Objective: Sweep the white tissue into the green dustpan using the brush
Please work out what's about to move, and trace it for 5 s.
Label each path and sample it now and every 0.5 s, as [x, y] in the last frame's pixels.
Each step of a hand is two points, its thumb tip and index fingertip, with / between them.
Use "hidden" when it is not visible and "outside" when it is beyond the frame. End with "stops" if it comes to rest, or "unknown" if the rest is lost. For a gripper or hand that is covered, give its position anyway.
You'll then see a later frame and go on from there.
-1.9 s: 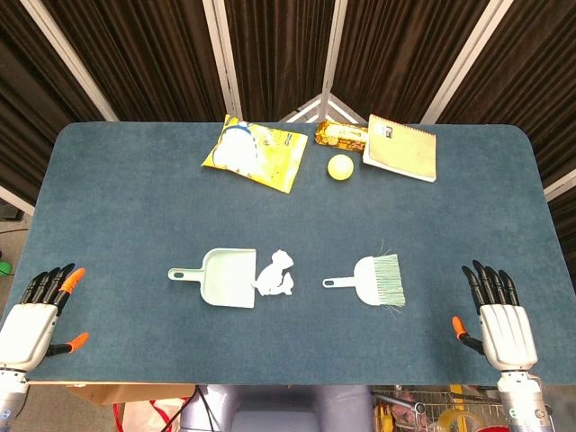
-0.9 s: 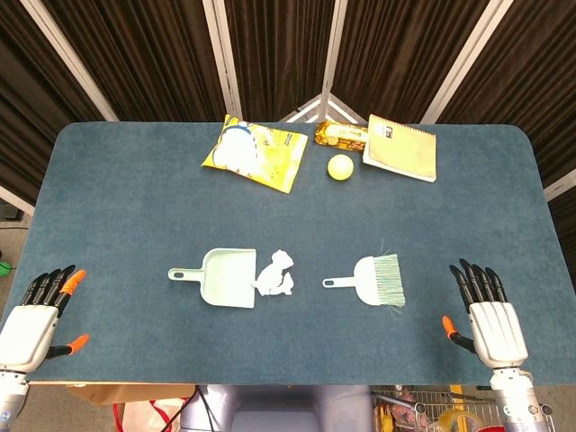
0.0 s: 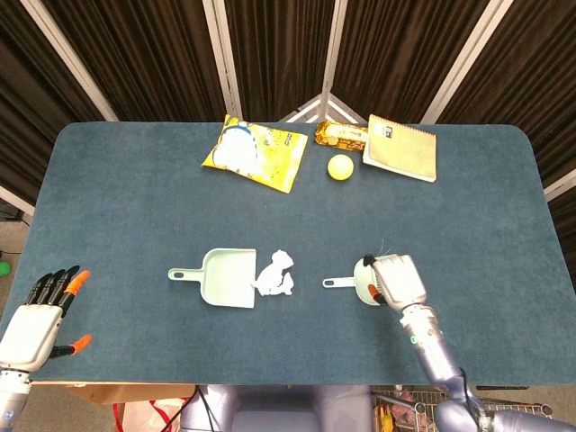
small green brush: [371, 281] [371, 281] [371, 281] [371, 283] [364, 286] [362, 269] [364, 259] [366, 266] [367, 256] stops
left robot hand: [90, 337]/[88, 272] [92, 337]/[90, 272] [93, 337]/[92, 272] [94, 336]/[93, 272] [94, 337]/[94, 273] [113, 328]/[121, 263] [154, 299]/[170, 238] [180, 295]/[195, 241] [177, 293]/[192, 237] [172, 291]/[187, 237] [178, 286]/[188, 246]
right robot hand: [370, 286]/[365, 261] [356, 293]/[351, 270] [355, 294]/[350, 273] [350, 294]/[347, 274] [345, 295]/[342, 276] [344, 273]/[344, 252] [352, 257]/[353, 239] [358, 248]/[362, 243] [358, 239]/[363, 234] [360, 237]/[364, 232] [362, 237]/[367, 232]

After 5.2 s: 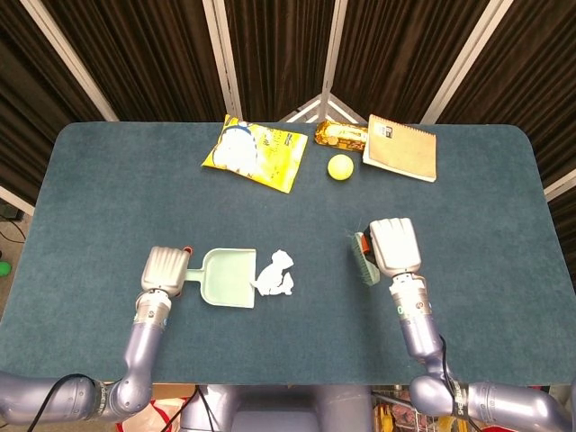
green dustpan: [219, 277] [219, 281] [225, 281] [234, 282] [232, 282] [222, 283] [225, 280] [229, 280] [232, 281] stops
small green brush: [372, 255] [371, 257] [368, 260] [354, 267] [342, 273] [335, 276] [335, 276] [308, 286] [293, 284] [315, 270] [306, 287]
crumpled white tissue: [275, 274] [275, 274] [275, 274] [279, 274] [278, 276] [274, 277] [274, 277] [271, 279] [258, 282] stops
left robot hand: [180, 284]/[188, 249] [188, 287]/[195, 257] [196, 286]/[202, 258] [206, 287]/[212, 261] [205, 286]/[211, 262] [198, 283]/[202, 262] [201, 277]/[206, 257] [205, 277]/[211, 257] [209, 278]/[214, 258] stops
right robot hand: [364, 237]/[368, 232] [362, 240]/[367, 234] [358, 244]/[362, 238] [342, 252]/[346, 246] [327, 258]/[331, 252] [316, 263]/[320, 256] [316, 263]/[320, 256] [289, 272]/[295, 264] [281, 264]/[287, 256] [301, 253]/[306, 247] [290, 272]/[294, 264]

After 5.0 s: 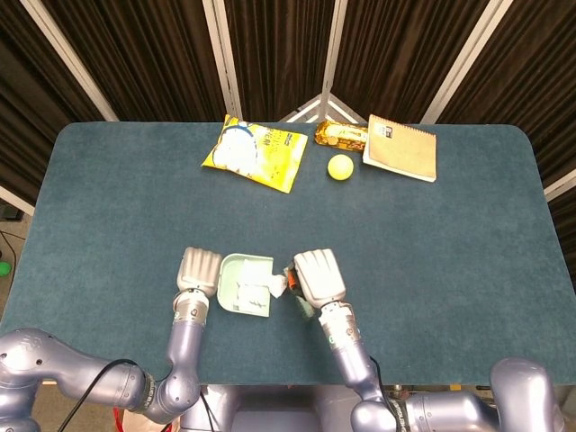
green dustpan: [236, 283] [242, 287] [246, 286] [249, 286] [249, 286] [249, 286] [248, 285] [246, 285] [247, 285] [247, 285] [251, 286]
small green brush: [306, 287] [284, 286] [276, 285] [270, 278] [276, 261] [285, 258] [297, 257] [326, 261] [315, 273] [301, 281] [297, 287]
left robot hand: [212, 281]/[218, 261] [219, 283]/[225, 264] [223, 283]/[228, 263] [226, 283]/[231, 262] [226, 283]/[231, 262] [226, 282]/[231, 262] [224, 282]/[230, 261] [222, 281]/[228, 260] [223, 282]/[229, 261] [223, 281]/[229, 260] [228, 283]/[233, 262]
right robot hand: [290, 272]/[294, 264] [276, 265]/[283, 257] [272, 262]/[278, 255] [265, 257]/[272, 250] [268, 248]/[274, 242] [275, 246]/[279, 240] [286, 245]/[291, 239] [313, 250]/[317, 244] [303, 263]/[307, 256] [289, 273]/[293, 266] [283, 282]/[286, 274]

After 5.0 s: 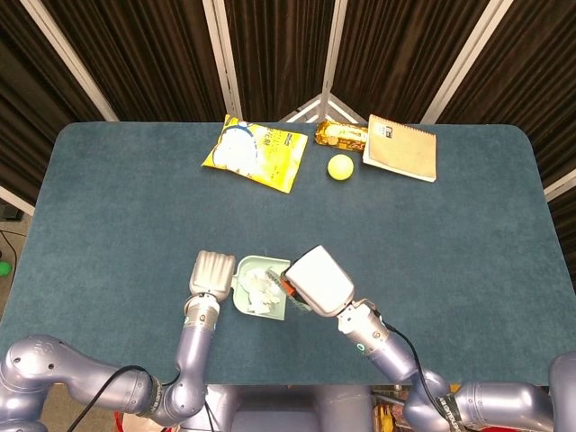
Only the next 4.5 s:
small green brush: [297, 287] [303, 276] [318, 264] [350, 250] [398, 246] [392, 259] [376, 266] [350, 281] stops
left robot hand: [228, 283]/[233, 262] [232, 283]/[239, 262] [229, 287]/[239, 248] [220, 293]/[234, 233] [193, 290]/[202, 232] [184, 294]/[194, 235] [178, 295]/[185, 229] [156, 310]/[163, 243] [121, 333]/[125, 267] [96, 342]/[99, 277]
right robot hand: [283, 282]/[286, 274] [289, 272]/[293, 264] [306, 257]/[310, 250] [337, 240]/[341, 235] [383, 231]/[385, 224] [378, 241]/[380, 228] [362, 241]/[363, 227] [384, 250]/[386, 237] [433, 292]/[440, 271] [466, 326]/[478, 293]

